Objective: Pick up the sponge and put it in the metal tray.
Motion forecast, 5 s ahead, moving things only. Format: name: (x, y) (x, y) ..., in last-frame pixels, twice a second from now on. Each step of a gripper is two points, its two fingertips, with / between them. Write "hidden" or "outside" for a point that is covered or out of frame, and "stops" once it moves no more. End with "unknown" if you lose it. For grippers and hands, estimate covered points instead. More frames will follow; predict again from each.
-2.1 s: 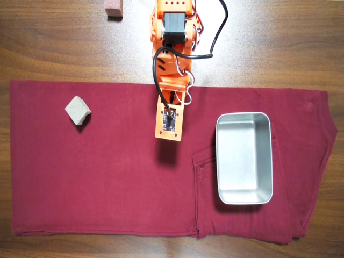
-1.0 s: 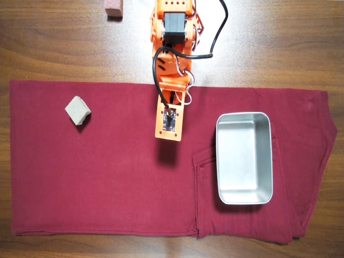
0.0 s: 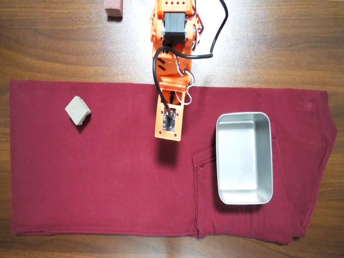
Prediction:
grey sponge: (78, 111) (78, 111) (78, 111) (78, 111) (78, 111) hidden hidden hidden hidden (236, 171) (236, 171)
orange robot gripper: (169, 121)/(172, 122) (134, 146)/(159, 140) (80, 103)/(67, 76) (87, 133)/(73, 102) (89, 130)/(74, 104) (86, 127)/(72, 105) (79, 124)/(67, 106) (115, 131)/(114, 118) (179, 145)/(196, 137) (226, 160)/(253, 156) (203, 178)/(213, 176)

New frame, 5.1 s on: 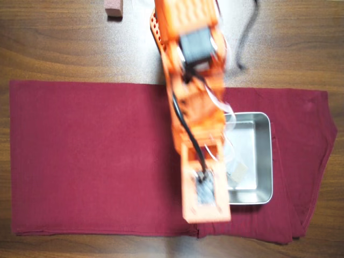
orange robot gripper: (199, 182)/(205, 181) (171, 161)/(175, 160) (167, 134)/(170, 135) (168, 124)/(171, 124) stops

